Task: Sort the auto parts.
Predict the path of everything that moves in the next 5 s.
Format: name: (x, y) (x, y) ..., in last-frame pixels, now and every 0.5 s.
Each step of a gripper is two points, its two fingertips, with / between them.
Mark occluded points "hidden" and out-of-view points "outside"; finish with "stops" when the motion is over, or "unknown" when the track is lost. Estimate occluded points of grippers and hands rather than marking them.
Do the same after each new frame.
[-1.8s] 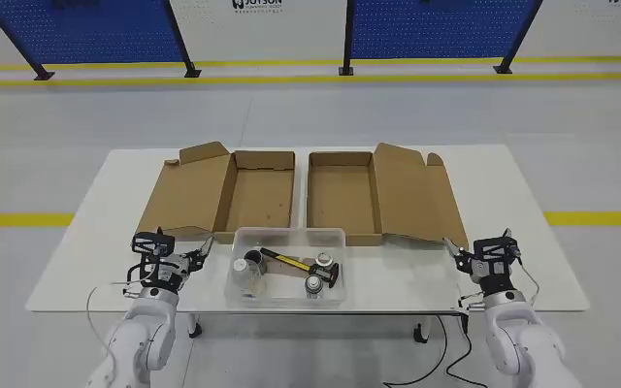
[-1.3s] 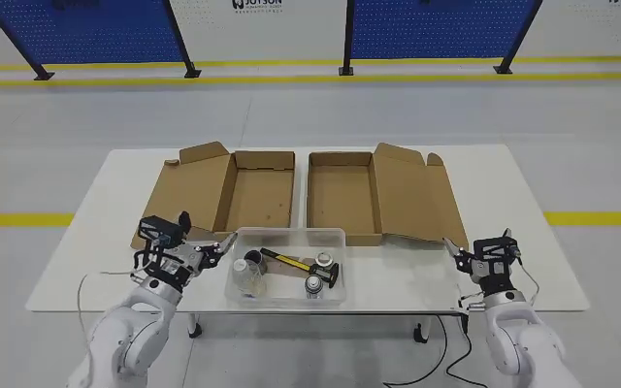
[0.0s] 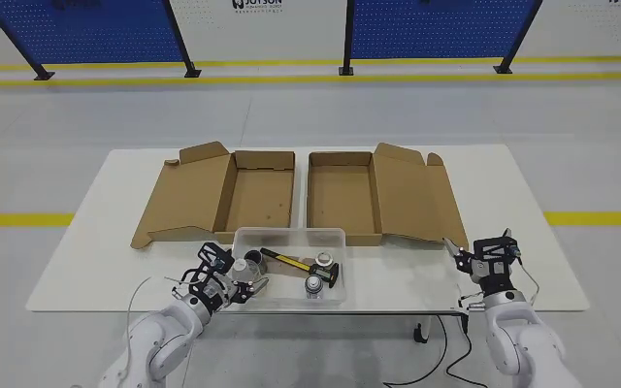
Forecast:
clear plastic bottle: (247, 278) (250, 274) (255, 271) (266, 270) (273, 228) (263, 194) (263, 192) (264, 190) (259, 182) (255, 187) (253, 190)
robot's left gripper: (227, 252)/(269, 284) (242, 258)/(264, 275) (244, 251)/(267, 269) (259, 249)/(281, 273) (265, 209)/(291, 232) (251, 180)/(280, 192) (254, 186)/(281, 195) (254, 181)/(281, 190) (245, 166)/(271, 174) (242, 174)/(267, 179) (231, 175)/(274, 183)

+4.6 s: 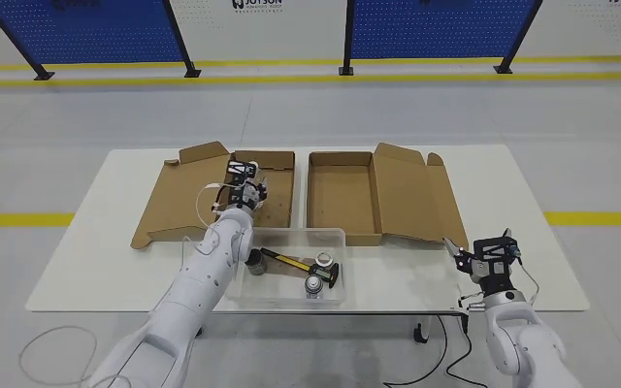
robot's left gripper: (241, 174)/(266, 180) (230, 173)/(275, 182) (225, 154)/(275, 167) (246, 166)/(295, 192) (285, 221)/(318, 263) (288, 231)/(319, 272) (294, 244)/(322, 291) (295, 250)/(322, 295) (305, 264)/(320, 291) (310, 268)/(322, 294) (313, 269)/(322, 289)

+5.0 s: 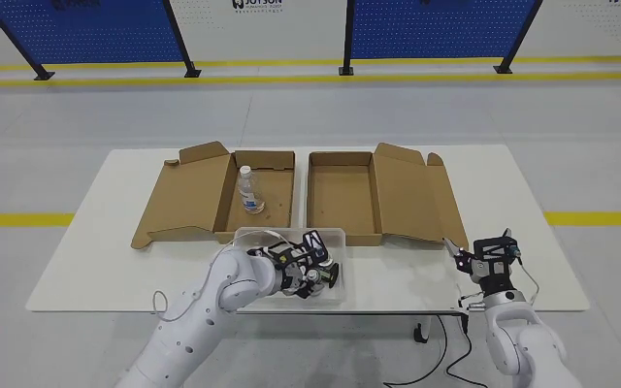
dark blue spray can: (315, 281) (317, 276) (302, 253) (284, 225) (283, 212) (282, 199) (279, 200) stops
robot's left gripper: (313, 269)/(322, 289) (316, 263)/(325, 284) (301, 239)/(313, 258) (273, 207)/(290, 221) (270, 187)/(288, 200) (275, 181)/(291, 194) (276, 185)/(290, 197) (273, 188)/(288, 200) (274, 189)/(289, 201) (269, 185)/(292, 203) (264, 165)/(298, 192)

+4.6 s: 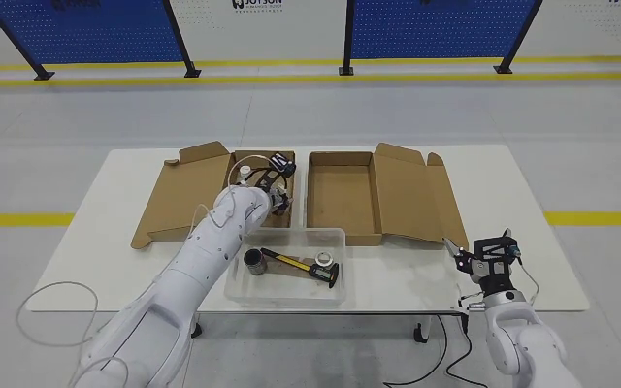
robot's left gripper: (266, 183)/(293, 204) (265, 161)/(300, 189) (254, 192)/(287, 224) (249, 233)/(274, 255) (244, 237)/(263, 252) (243, 241)/(261, 256) (243, 243)/(260, 259) (248, 243)/(263, 258) (242, 244)/(256, 260) (251, 250)/(264, 266) (253, 247)/(266, 263)

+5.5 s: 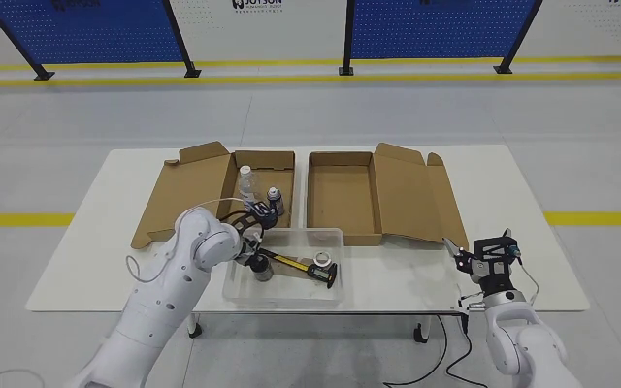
dark hollow cylinder: (261, 268) (262, 268) (263, 268) (271, 266) (280, 275) (269, 261) (245, 231) (233, 213) (240, 211) (242, 216) (241, 218)
robot's left gripper: (248, 248)/(261, 263) (255, 256)/(264, 267) (260, 262)/(263, 265) (268, 261)/(269, 263) (280, 268)/(282, 270) (276, 269)/(278, 271) (244, 220)/(247, 222) (231, 204)/(233, 206) (234, 207)/(236, 209) (236, 212)/(238, 214) (236, 214)/(239, 215)

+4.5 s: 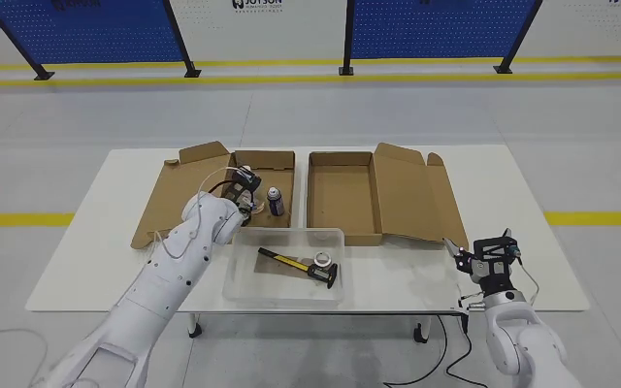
robot's left gripper: (236, 212)/(238, 214) (236, 214)/(239, 215) (234, 208)/(242, 214) (233, 189)/(243, 195) (187, 187)/(216, 193) (134, 206)/(199, 211) (127, 198)/(194, 205) (114, 195)/(185, 200) stops
robot's right gripper: (450, 237)/(514, 232) (450, 237)/(514, 232) (450, 237)/(514, 232) (450, 237)/(514, 232) (450, 237)/(514, 232) (450, 237)/(514, 232) (428, 234)/(490, 221) (343, 265)/(392, 227) (304, 280)/(345, 238) (298, 286)/(335, 239) (298, 285)/(335, 239)

